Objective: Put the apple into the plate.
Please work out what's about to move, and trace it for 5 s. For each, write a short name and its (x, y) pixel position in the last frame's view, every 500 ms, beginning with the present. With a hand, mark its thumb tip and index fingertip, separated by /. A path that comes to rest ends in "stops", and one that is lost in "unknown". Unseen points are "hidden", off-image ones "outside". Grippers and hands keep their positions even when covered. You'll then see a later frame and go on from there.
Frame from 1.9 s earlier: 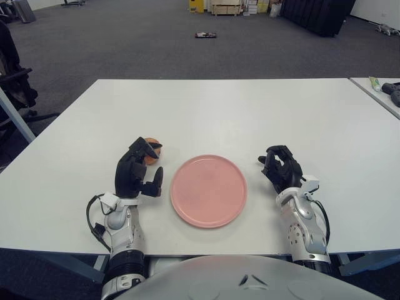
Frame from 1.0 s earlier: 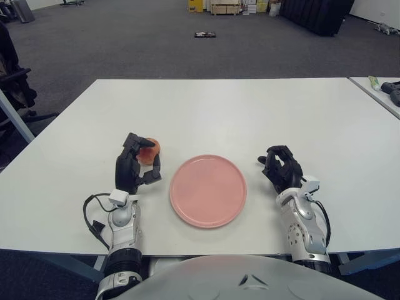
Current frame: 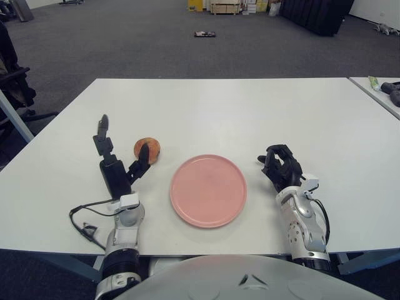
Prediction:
red apple: (148, 151) (151, 148) (151, 148) (151, 148) (151, 148) (151, 148) (151, 148) (151, 148) (151, 146) stops
left robot hand: (146, 144)/(105, 115) (143, 163)/(90, 131) (150, 170)/(118, 127) (155, 170)/(132, 123) (157, 165)/(137, 118) (158, 157)/(139, 111) (158, 151)/(139, 104) (160, 152)/(146, 107) (162, 156)/(152, 113) (163, 156)/(156, 115) (163, 157)/(156, 116)

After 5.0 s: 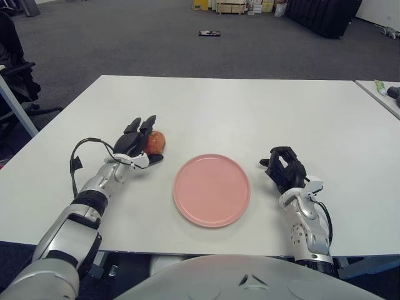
red apple: (153, 144) (152, 144) (155, 144) (157, 145) (160, 146) (162, 148) (162, 149) (161, 150) (161, 150) (163, 147) (163, 135)
left robot hand: (163, 157)/(156, 116) (162, 157)/(156, 119) (162, 158)/(162, 124) (162, 160)/(167, 129) (163, 161)/(172, 133) (164, 163)/(176, 136) (164, 164)/(175, 136) (164, 166)/(174, 137) (165, 165)/(174, 136) (168, 163)/(174, 132) (170, 150)/(172, 117)

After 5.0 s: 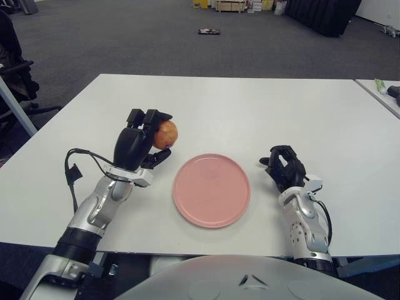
red apple: (163, 135) (172, 130) (191, 145) (210, 159) (217, 174) (219, 172) (217, 175) (216, 175) (215, 174) (212, 172) (210, 169)
left robot hand: (170, 150)/(172, 117) (180, 147)/(181, 110) (195, 163)/(204, 128) (209, 178)/(226, 146) (214, 191)/(234, 164) (216, 189)/(238, 164) (214, 192)/(237, 167) (214, 192)/(240, 160) (214, 187)/(238, 153) (202, 174)/(219, 138) (190, 161)/(200, 123)

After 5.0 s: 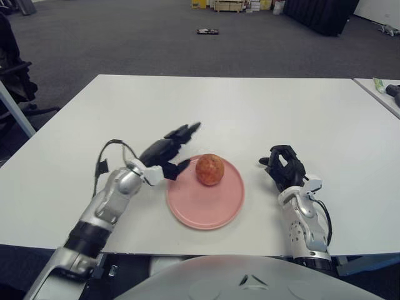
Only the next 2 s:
left robot hand: (190, 161)/(200, 123) (173, 155)/(177, 122) (155, 150)/(155, 122) (145, 147)/(149, 129) (142, 146)/(152, 137)

